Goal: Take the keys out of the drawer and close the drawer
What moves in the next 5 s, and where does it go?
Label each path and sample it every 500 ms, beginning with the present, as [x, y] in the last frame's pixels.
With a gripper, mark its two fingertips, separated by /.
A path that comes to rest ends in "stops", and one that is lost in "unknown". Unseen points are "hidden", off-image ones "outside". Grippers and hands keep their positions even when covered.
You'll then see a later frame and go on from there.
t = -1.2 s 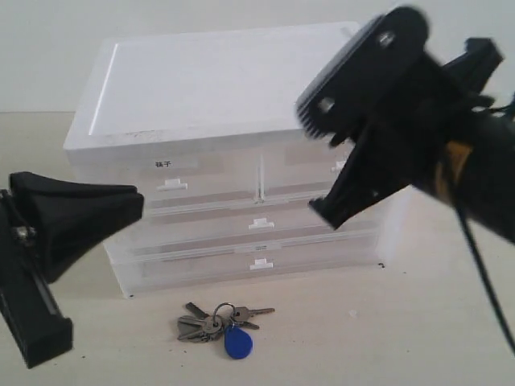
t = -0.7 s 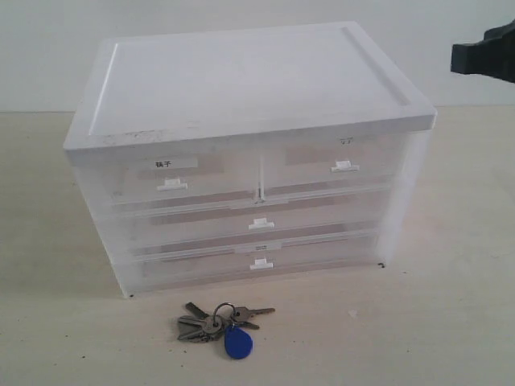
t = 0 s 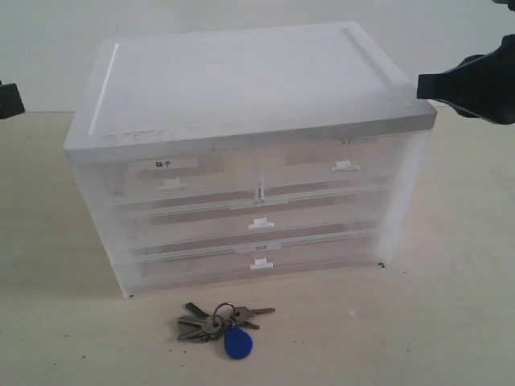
translucent white drawer cabinet: [247, 155] [245, 155] [234, 155] [216, 155] stops
robot's left gripper: [1, 93]/[5, 92] [70, 116]/[73, 115] [71, 117]/[73, 116] [54, 107]/[56, 106] [31, 61]/[33, 60] outside outside outside outside outside outside
robot's right gripper: [428, 86]/[428, 86] [414, 91]/[414, 91] [386, 109]/[386, 109] [368, 109]/[368, 109] [393, 57]/[393, 57] outside stops

